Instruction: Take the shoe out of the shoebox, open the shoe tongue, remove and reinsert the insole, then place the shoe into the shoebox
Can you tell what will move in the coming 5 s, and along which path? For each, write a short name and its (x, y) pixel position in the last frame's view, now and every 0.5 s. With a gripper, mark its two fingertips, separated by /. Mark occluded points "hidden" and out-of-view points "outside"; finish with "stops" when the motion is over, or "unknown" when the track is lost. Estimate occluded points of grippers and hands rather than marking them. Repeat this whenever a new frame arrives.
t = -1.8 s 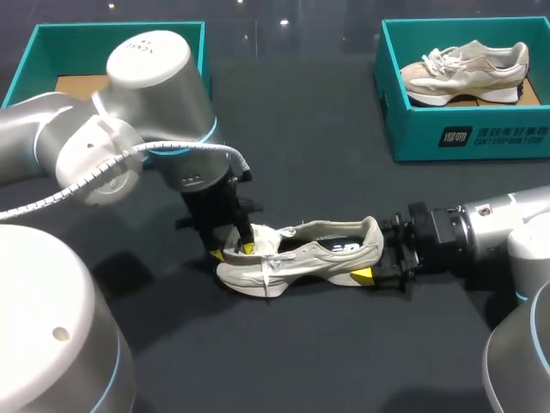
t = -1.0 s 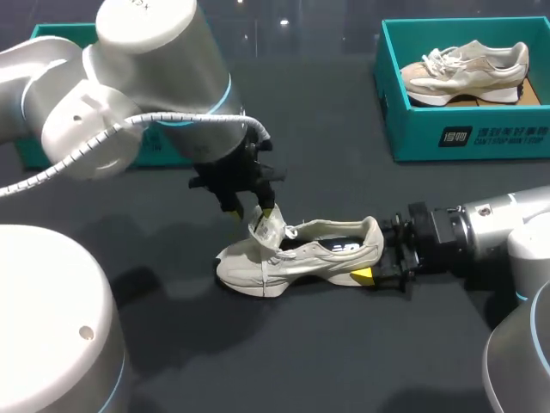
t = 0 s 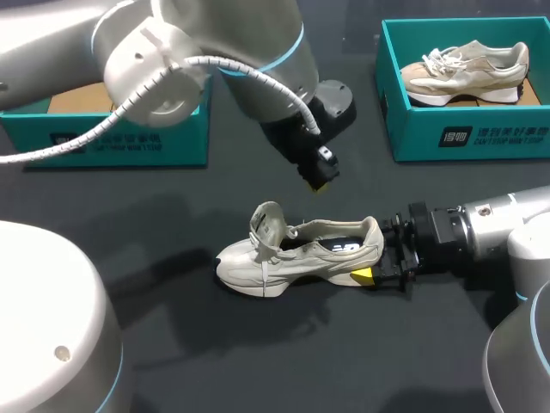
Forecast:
robot's left gripper: (322, 190)/(322, 190) (328, 218)/(328, 218) (323, 230)/(323, 230) (336, 237)/(336, 237) (336, 242)/(336, 242) (332, 248)/(332, 248) (319, 259)/(319, 259) (315, 257)/(316, 272) (316, 257)/(318, 272) (317, 261)/(318, 265) (316, 254)/(316, 255)

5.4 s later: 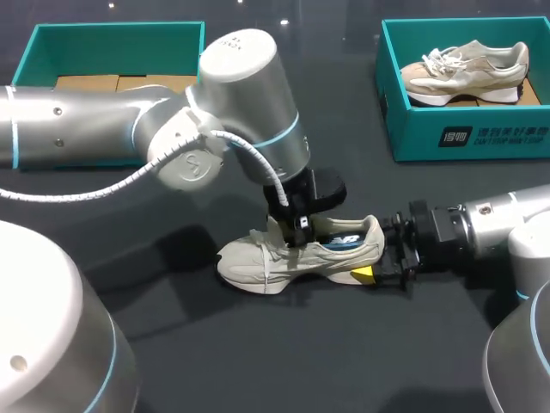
blue and black insole: (301, 250) (302, 244) (302, 239) (313, 236) (324, 234) (326, 233) (327, 233) (327, 233) (327, 231) (331, 224) (340, 207)
robot's left gripper: (313, 250)/(313, 250) (305, 244)/(305, 245) (309, 236)/(309, 237) (326, 225)/(326, 225) (338, 217)/(341, 231) (334, 215)/(342, 236) (336, 211)/(350, 243) (339, 213)/(351, 241) (344, 214)/(352, 232) (353, 213)/(354, 215) (371, 200)/(372, 202)

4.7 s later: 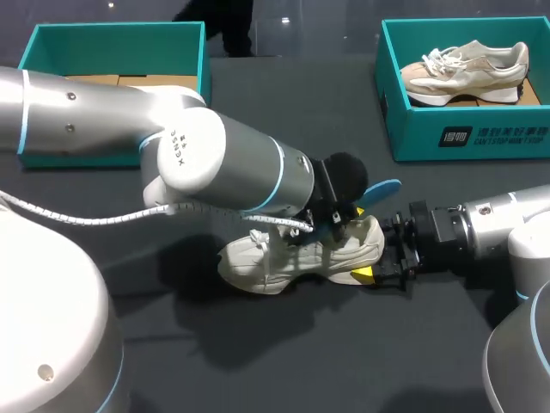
blue and black insole: (333, 220) (345, 198) (356, 176) (368, 153) (362, 142) (342, 134) (327, 122) (312, 119) (295, 116) (284, 111) (283, 111)
robot's left gripper: (359, 209)/(360, 211) (382, 196)/(383, 198) (405, 173)/(405, 175) (396, 147)/(396, 149) (386, 144)/(386, 146) (373, 116)/(374, 118) (352, 109)/(352, 111) (337, 102)/(338, 104) (315, 96)/(316, 98) (306, 93)/(306, 95) (305, 93)/(305, 95)

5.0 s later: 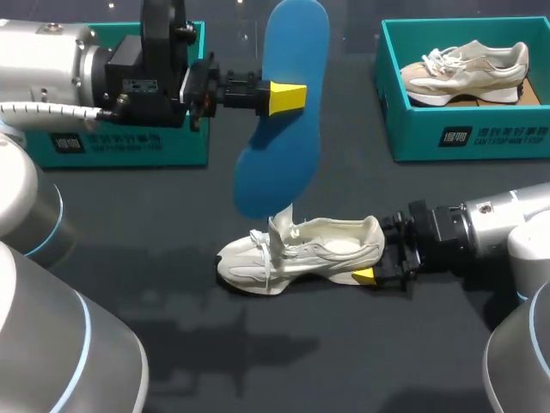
robot's right gripper: (354, 276)/(350, 240) (368, 274)/(365, 239) (372, 272)/(369, 237) (375, 271)/(373, 237) (373, 274)/(375, 237) (373, 273)/(378, 235) (359, 268)/(363, 227) (349, 254)/(352, 213) (330, 247)/(331, 208) (324, 253)/(326, 217) (318, 250)/(320, 231)

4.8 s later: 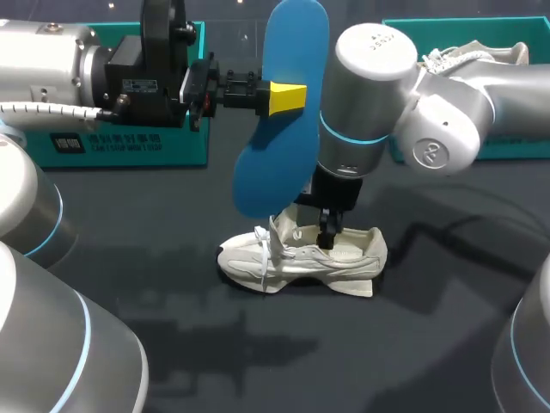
white sneaker: (302, 256) (304, 253) (306, 250) (309, 247) (311, 243) (313, 240) (312, 240) (312, 240) (313, 243) (313, 246) (313, 248)
robot's right gripper: (321, 252)/(323, 225) (316, 246)/(316, 243) (315, 246)/(316, 245) (321, 231)/(322, 229) (329, 233)/(330, 232) (327, 230)/(329, 229) (332, 232)/(333, 232) (330, 236)/(331, 236) (328, 244)/(329, 244) (329, 253)/(331, 253) (315, 247)/(338, 249)

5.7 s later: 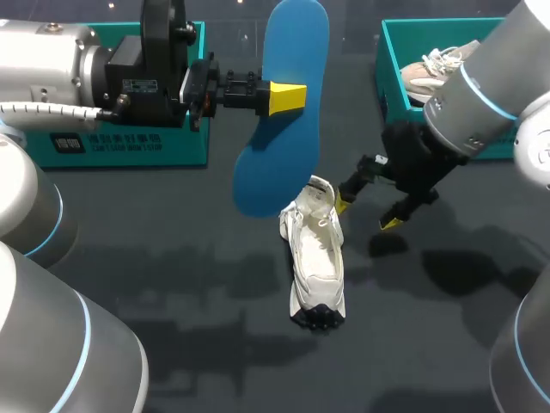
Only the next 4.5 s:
blue and black insole: (282, 111) (282, 111) (282, 111) (282, 111) (281, 109) (278, 101) (273, 91) (277, 91) (282, 91) (275, 105)
robot's left gripper: (305, 93)/(305, 95) (305, 93)/(305, 95) (305, 93)/(305, 95) (305, 93)/(305, 95) (305, 93)/(305, 95) (296, 90)/(296, 93) (290, 86)/(290, 90) (294, 89)/(294, 93) (295, 94)/(295, 98) (292, 125)/(292, 129)
robot's right gripper: (338, 212)/(377, 225) (341, 185)/(370, 206) (350, 178)/(370, 205) (363, 147)/(369, 183) (362, 133)/(364, 171) (360, 119)/(357, 160) (361, 112)/(358, 154) stops

